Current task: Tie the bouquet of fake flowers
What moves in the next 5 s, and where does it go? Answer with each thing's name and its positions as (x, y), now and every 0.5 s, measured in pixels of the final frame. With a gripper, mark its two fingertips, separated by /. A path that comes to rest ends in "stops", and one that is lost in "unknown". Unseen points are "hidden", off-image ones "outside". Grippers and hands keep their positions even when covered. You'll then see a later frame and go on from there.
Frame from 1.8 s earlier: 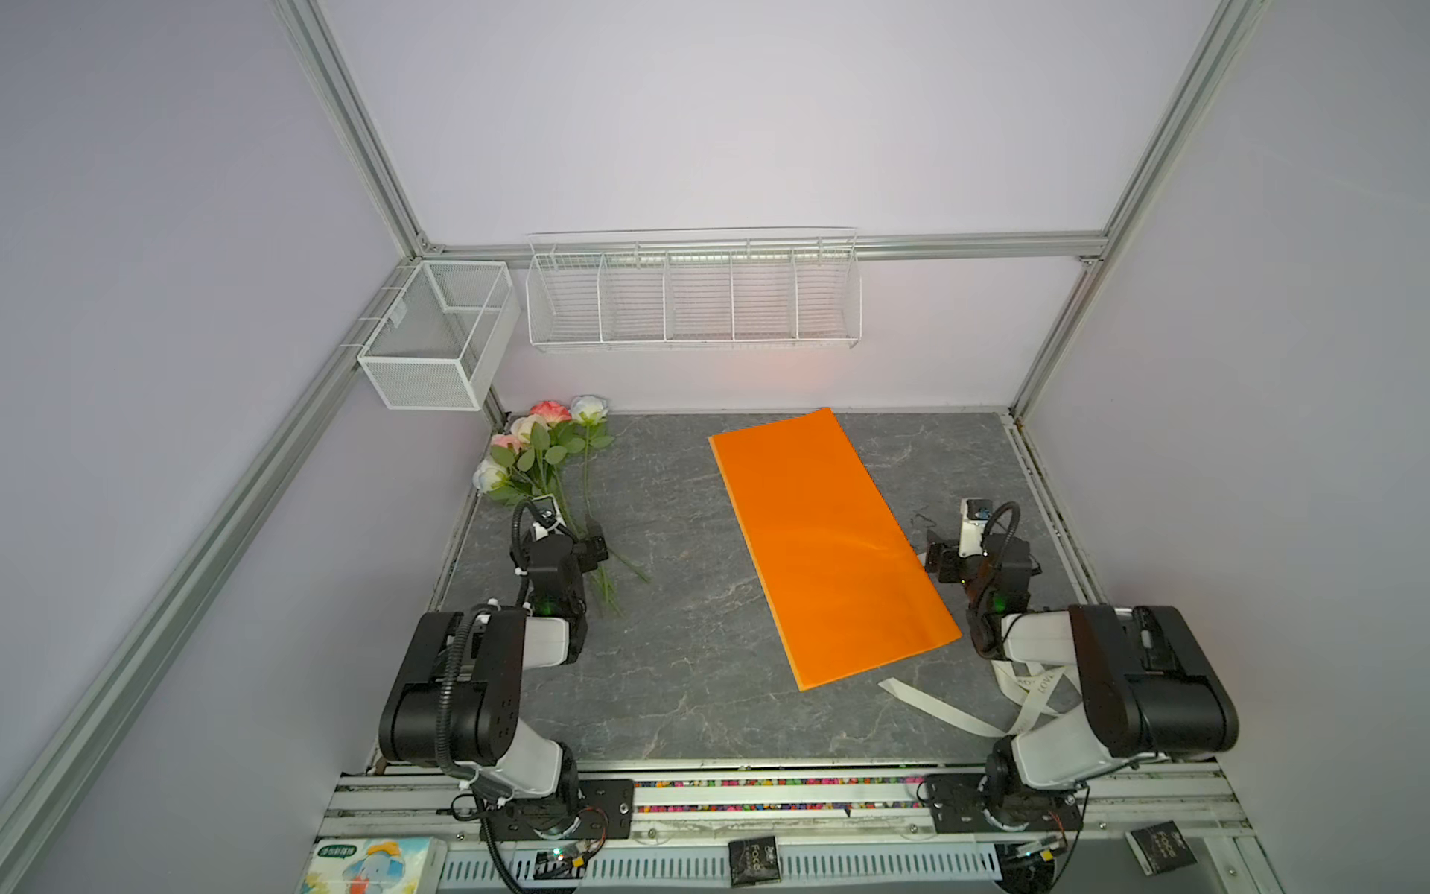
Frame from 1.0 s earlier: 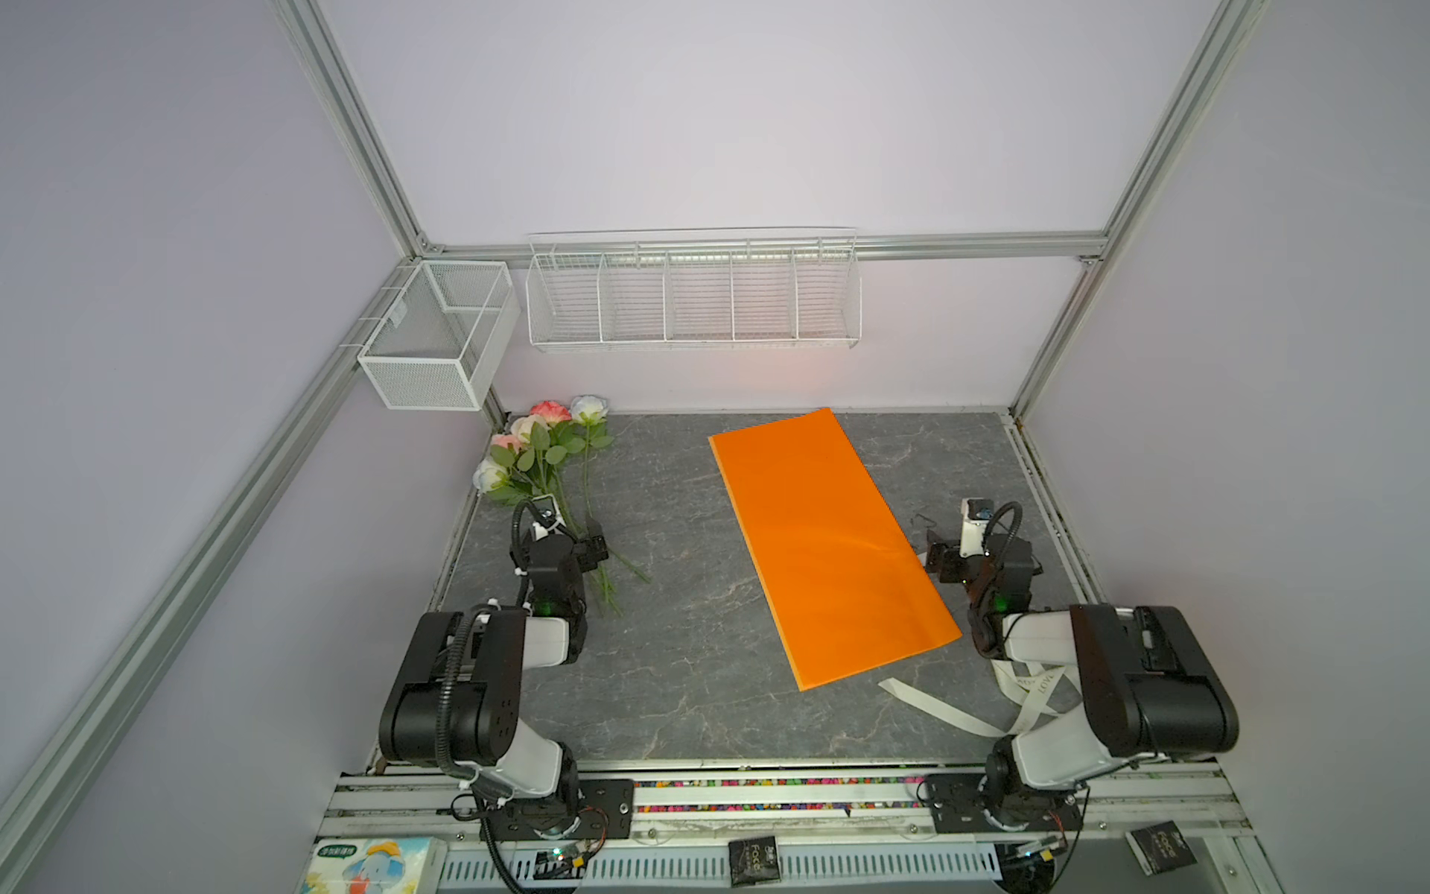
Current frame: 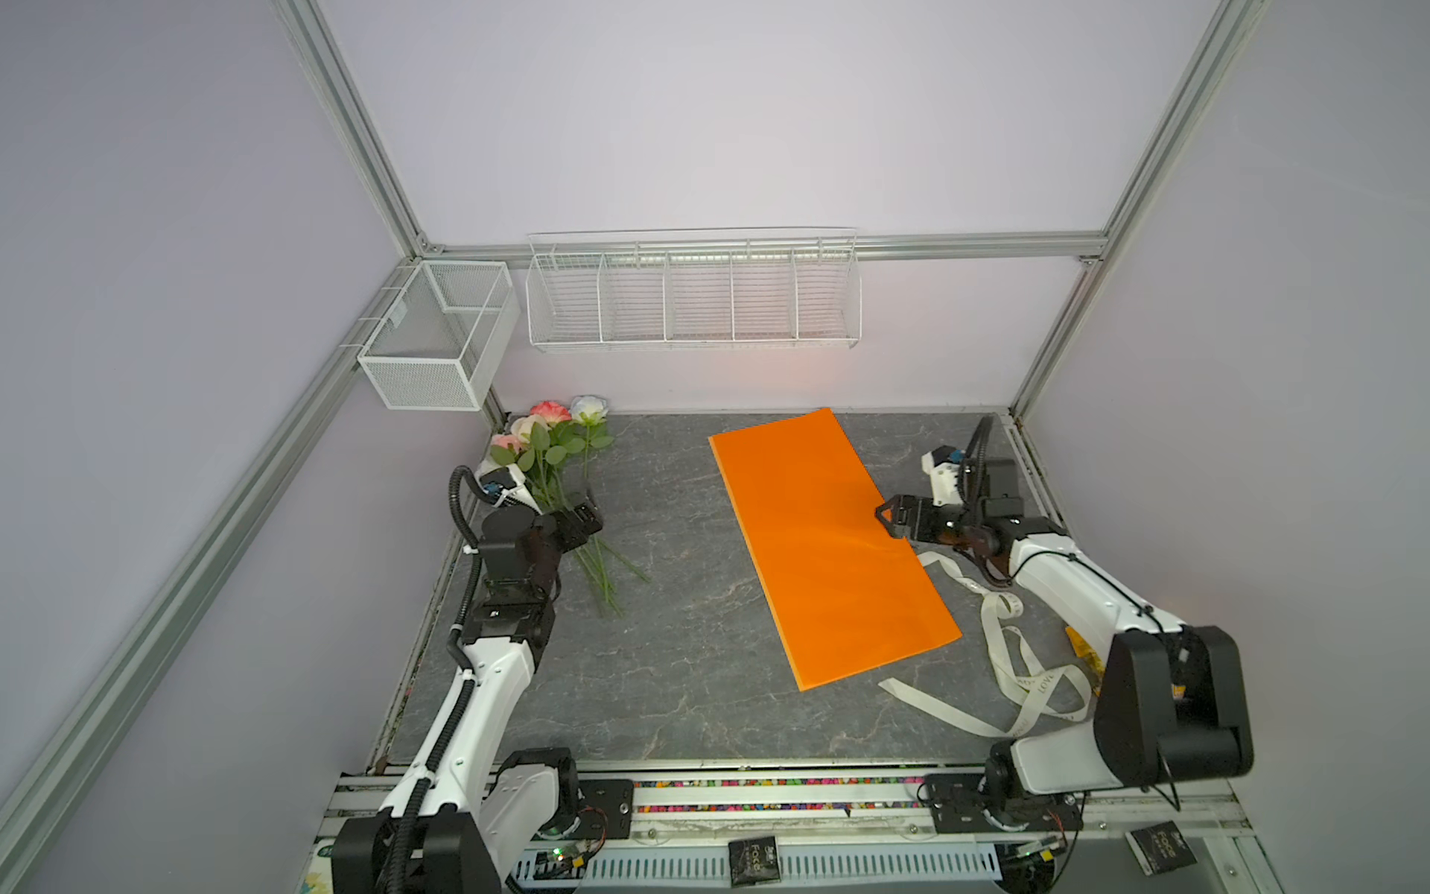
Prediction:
orange wrapping paper: (829, 552) (829, 552) (773, 552) (765, 558) (758, 564) (753, 568) (761, 571) (777, 576) (773, 573) stops
left gripper: (585, 507)/(601, 523) (639, 536)/(648, 559) (646, 543)/(652, 565) (680, 553)/(688, 572) (715, 562)/(723, 579) (734, 566)/(742, 582) (740, 568)/(747, 584) (746, 580)/(753, 596) (698, 585)/(706, 602) (650, 590)/(659, 608) (610, 596)/(619, 613)
right gripper: (883, 530)/(880, 507) (816, 561)/(818, 541) (753, 595)/(744, 574) (796, 588)/(790, 569) (839, 582)/(837, 564) (901, 578)/(900, 561) (931, 571)/(929, 555) (870, 568)/(867, 550) (817, 602)/(808, 582) (764, 636)/(750, 614) (719, 667)/(701, 643)

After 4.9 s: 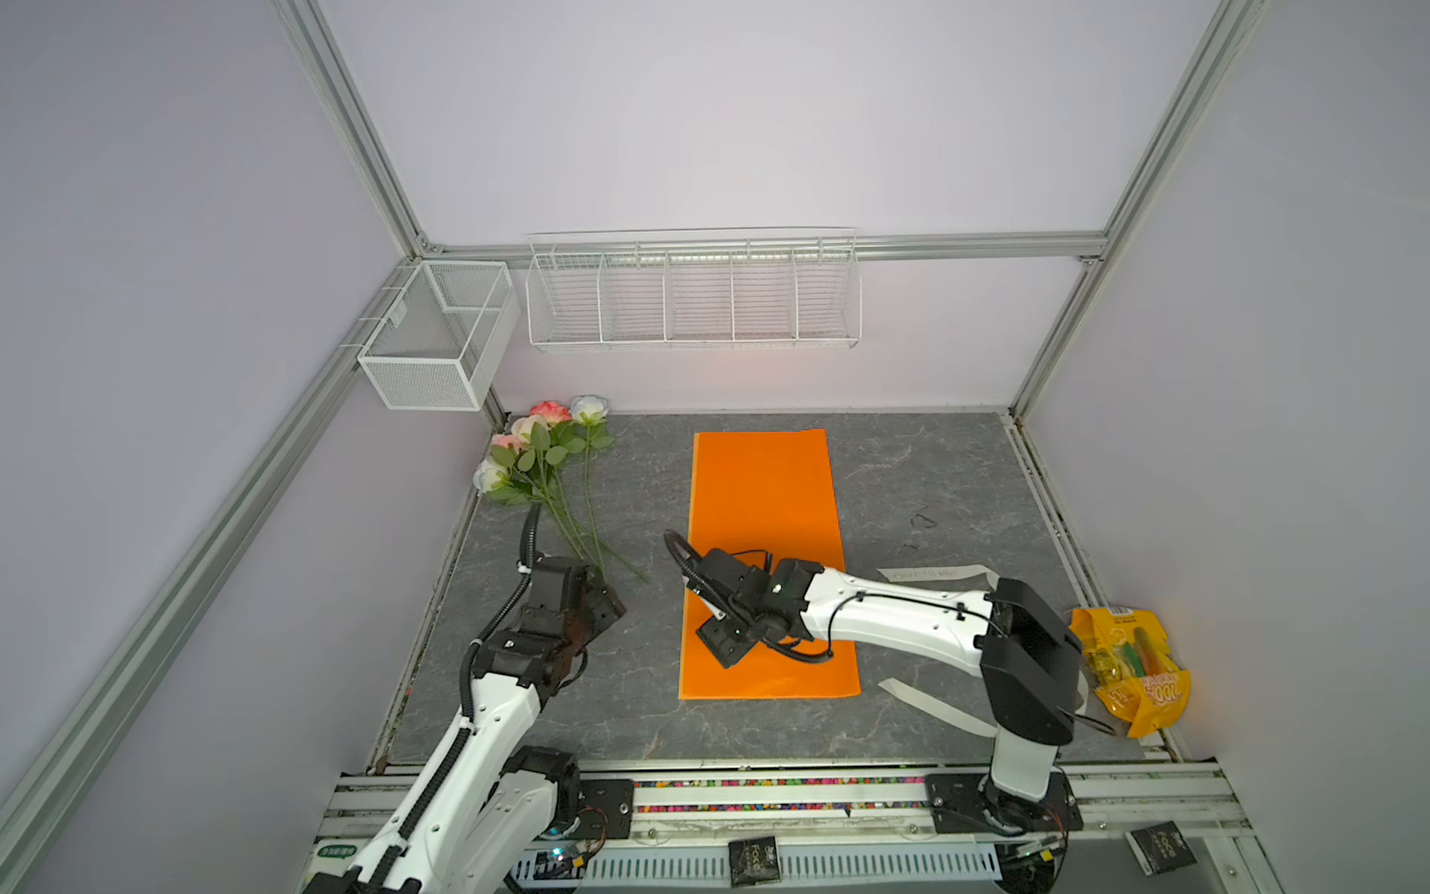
orange wrapping paper: (766, 568) (766, 568) (766, 568) (766, 568) (768, 569) (773, 565) (773, 565) (774, 565) (777, 561) (770, 557) (818, 551)
left gripper: (612, 595)/(621, 612) (601, 601)/(609, 617) (587, 605)/(594, 620) (561, 601)/(570, 615) (571, 601)/(580, 616) (626, 603)/(633, 621) (685, 612)/(682, 631) (690, 621)/(685, 636) (688, 628)/(682, 644) (695, 596)/(690, 610) (733, 557)/(736, 572)
right gripper: (722, 664)/(704, 639) (707, 681)/(690, 657) (693, 698)/(677, 673) (682, 711)/(666, 686) (694, 701)/(682, 679) (717, 679)/(708, 661) (715, 675)/(706, 659) (715, 675)/(706, 660) (726, 673)/(719, 662) (788, 616)/(785, 605) (919, 580)/(918, 568)

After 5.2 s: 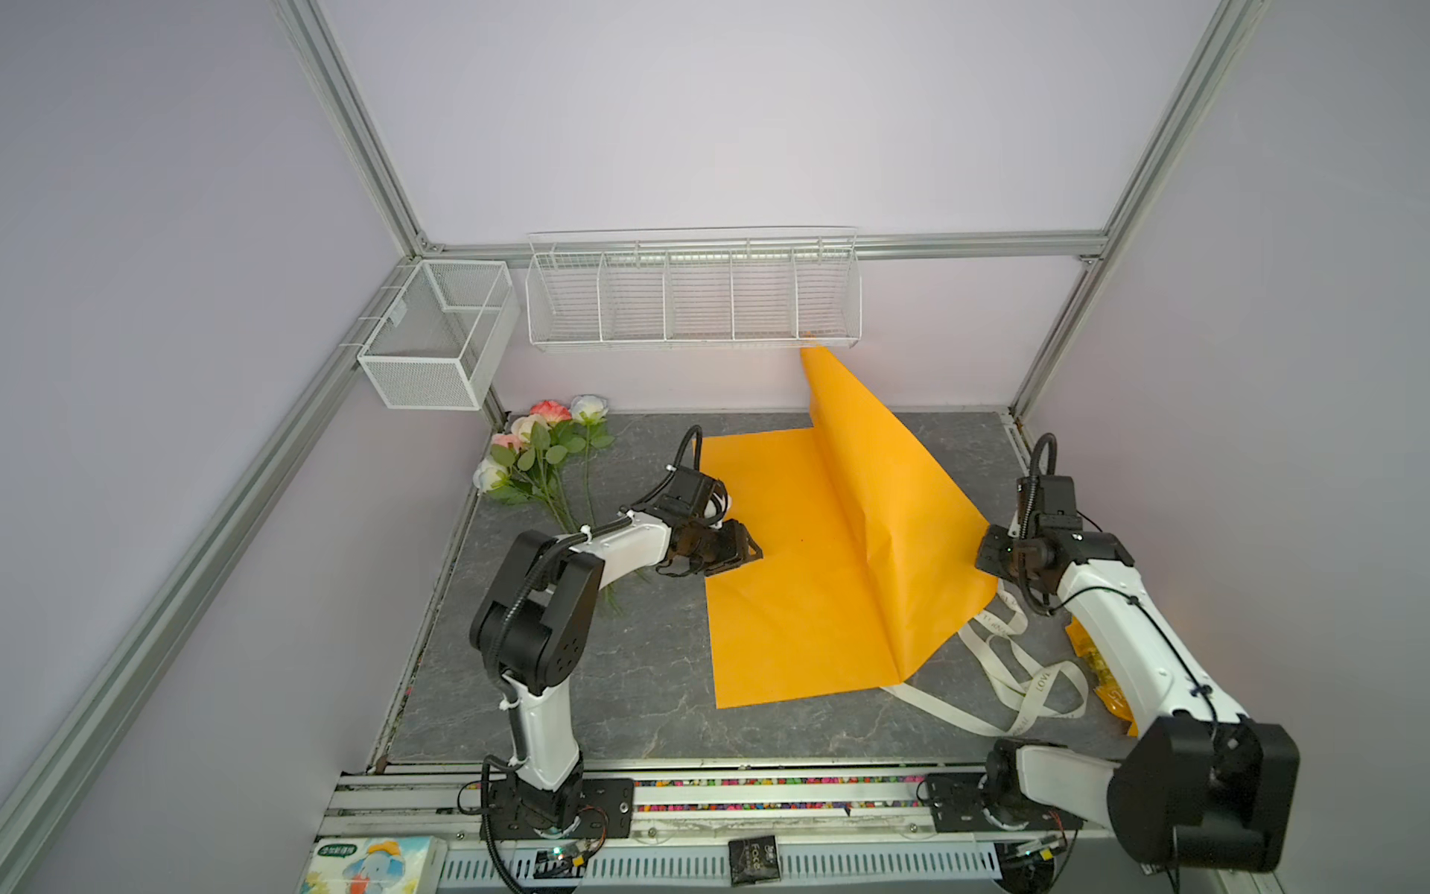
orange wrapping paper: (845, 548) (816, 555) (788, 563) (771, 568) stops
white rose: (590, 476) (590, 476) (590, 476) (590, 476) (590, 476) (590, 476) (590, 476) (590, 476) (589, 476) (588, 476) (648, 465)
left gripper: (753, 541)/(760, 557) (743, 567)/(747, 582) (732, 592)/(734, 608) (729, 593)/(729, 608) (735, 554)/(735, 570) (733, 563)/(733, 579) (719, 550)/(719, 565) (619, 492)/(608, 510) (612, 489)/(600, 506) (605, 487)/(592, 503) (650, 485)/(643, 494)
right gripper: (981, 568)/(981, 557) (965, 539)/(965, 527) (948, 511)/(948, 498) (921, 509)/(921, 496) (878, 548)/(878, 534) (833, 545)/(833, 532) (829, 532)/(829, 521) (820, 514)/(818, 498) (818, 532)/(818, 516) (816, 550)/(818, 534) (845, 552)/(842, 534)

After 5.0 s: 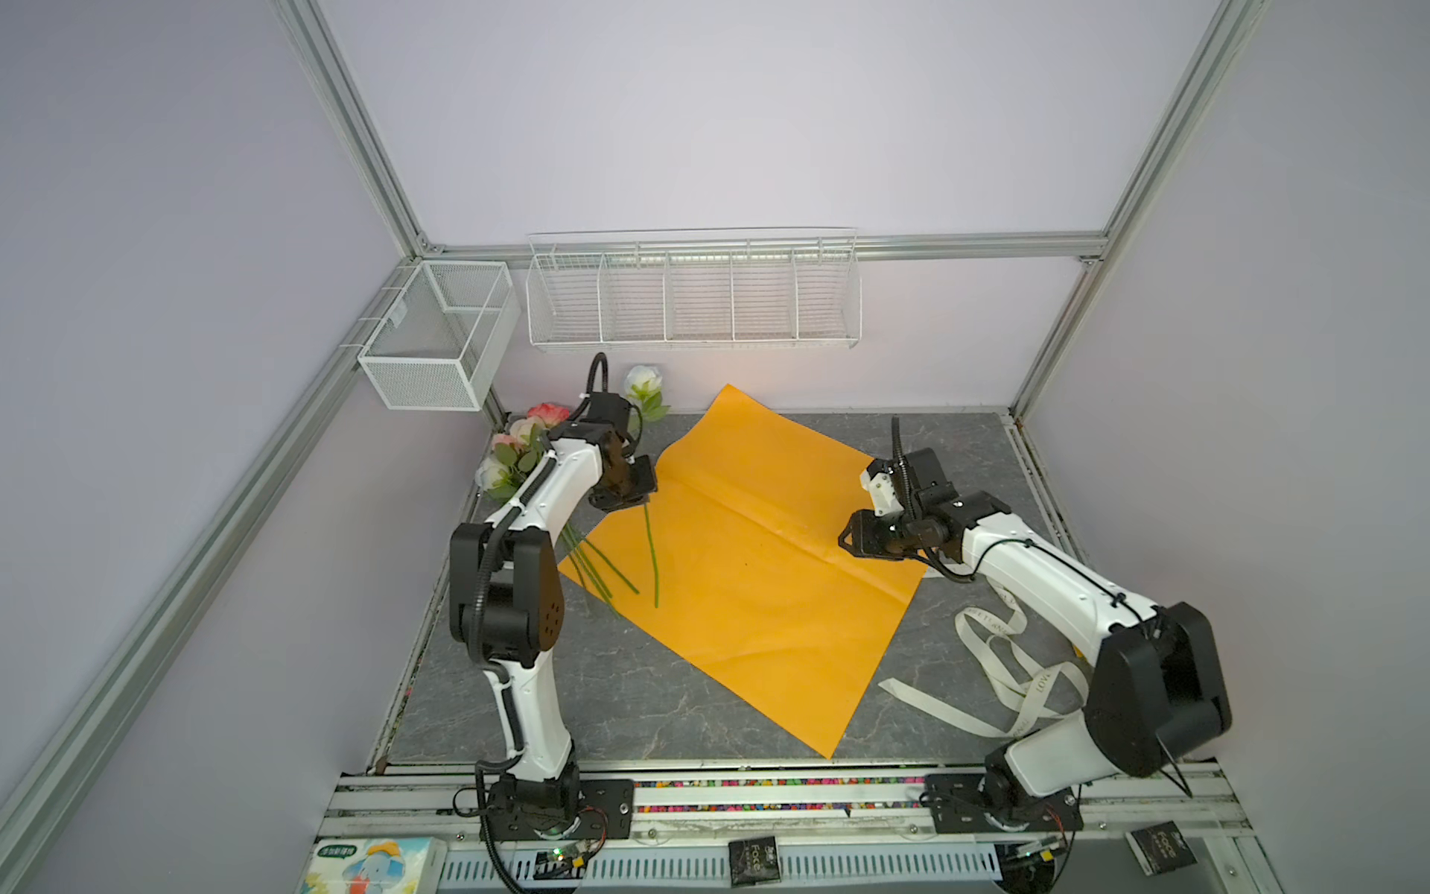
white rose: (648, 465) (742, 505) stops
cream rose: (554, 494) (554, 494) (554, 494) (554, 494) (554, 494) (554, 494) (554, 494) (554, 498) (594, 472) (711, 489) (728, 500)
left gripper: (650, 485)/(643, 494) (742, 532)/(735, 539) (743, 532)/(735, 539) (747, 527)/(732, 536) (696, 500)/(681, 514) (613, 498)/(597, 515) (579, 510)/(562, 528) (574, 516)/(565, 525) (605, 492)/(597, 501) (712, 515)/(703, 522) (734, 520)/(724, 527)
right gripper: (845, 552)/(842, 534) (869, 557)/(867, 539) (872, 560)/(870, 542) (874, 561)/(871, 543) (867, 558)/(865, 540) (833, 559)/(831, 541) (787, 558)/(785, 540) (771, 557)/(771, 539) (784, 557)/(782, 539) (825, 562)/(821, 544) (844, 565)/(842, 548)

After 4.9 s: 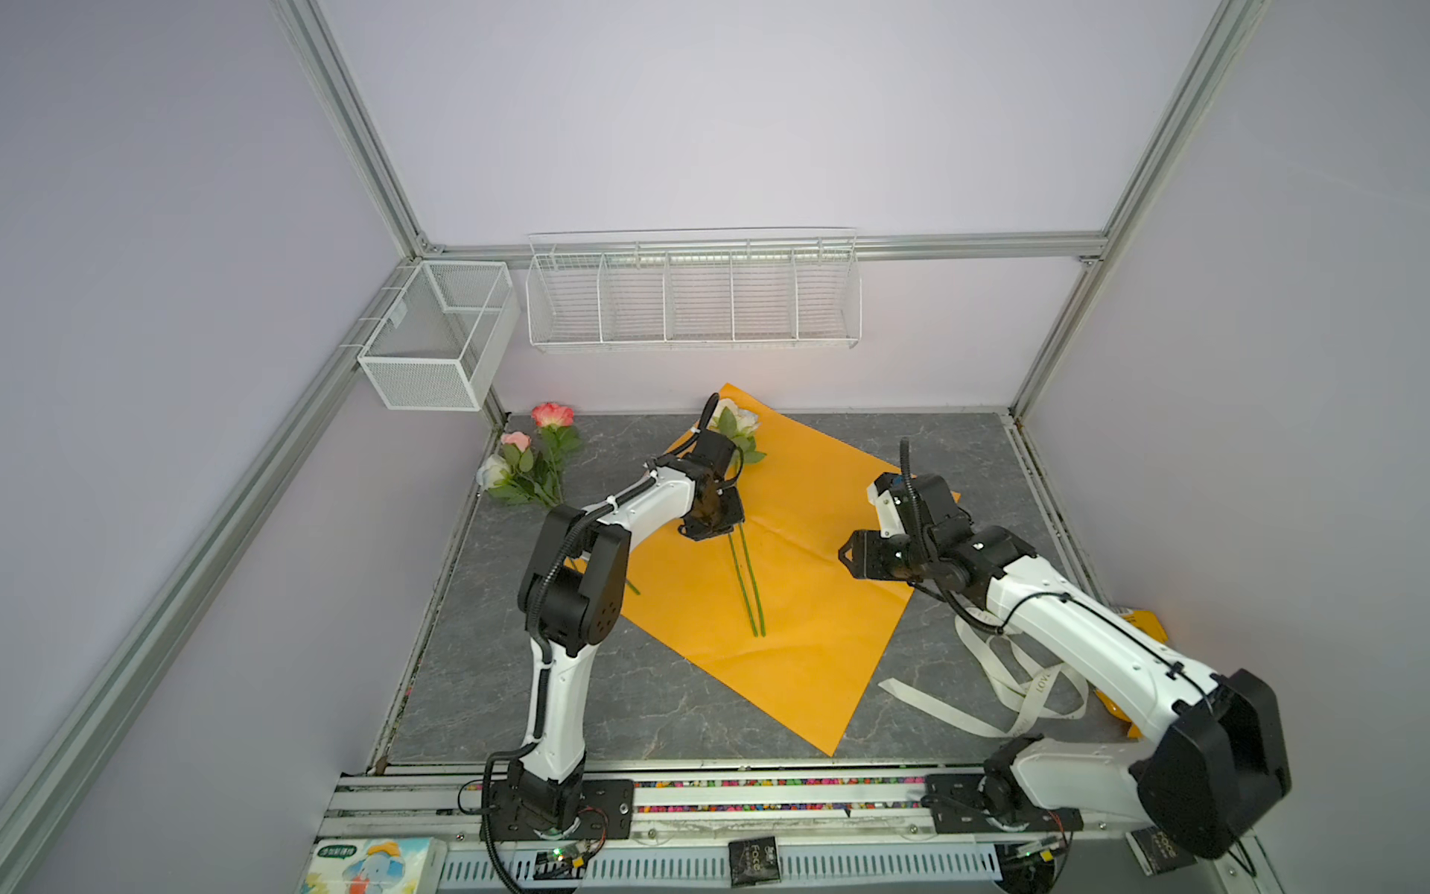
bright pink rose: (563, 481) (563, 481) (563, 481) (563, 481) (565, 483) (591, 466) (708, 492) (778, 500) stops
left gripper: (737, 523)/(728, 530) (709, 501)/(695, 513) (626, 500)/(609, 515) (584, 489)/(566, 504) (579, 485)/(568, 494) (595, 468)/(586, 477) (706, 498)/(697, 506) (777, 509)/(768, 516) (778, 504)/(766, 513) (765, 503)/(750, 514) (595, 502)/(575, 520)
right gripper: (845, 565)/(842, 548) (838, 565)/(836, 548) (818, 565)/(816, 548) (800, 562)/(798, 545) (791, 557)/(791, 539) (798, 555)/(798, 537) (837, 559)/(836, 541) (865, 567)/(862, 548) (865, 568)/(863, 549) (858, 566)/(856, 548) (785, 561)/(782, 543)

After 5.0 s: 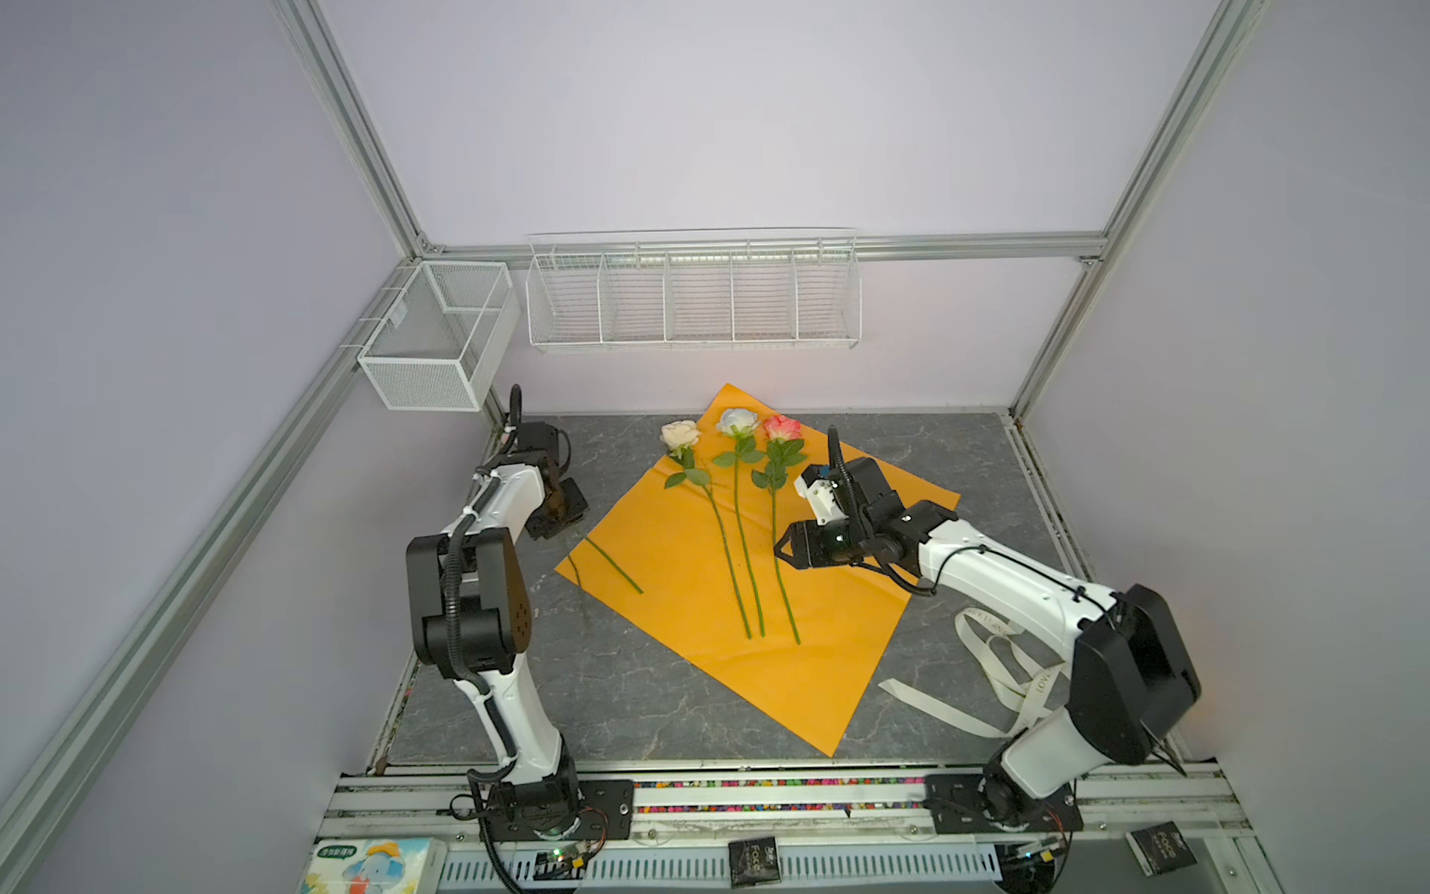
pale pink rose: (545, 505) (545, 505) (547, 507) (591, 493) (695, 496) (765, 498) stops
white rose: (547, 516) (547, 516) (547, 516) (547, 516) (547, 516) (547, 516) (547, 516) (547, 516) (547, 516) (561, 515) (667, 517)
left gripper: (585, 505)/(565, 523) (577, 509)/(559, 527) (575, 511)/(564, 522) (611, 495)/(602, 503) (708, 504)/(699, 511) (748, 507)/(739, 515) (674, 499)/(662, 512) (600, 491)/(585, 508) (585, 491)/(570, 509) (584, 497)/(573, 508) (678, 507)/(669, 514)
right gripper: (780, 561)/(777, 543) (757, 561)/(757, 543) (733, 561)/(733, 543) (769, 556)/(767, 538) (824, 560)/(822, 542) (840, 563)/(838, 545) (778, 561)/(777, 543) (716, 559)/(716, 541) (702, 559)/(702, 541) (744, 547)/(741, 529) (815, 551)/(813, 533)

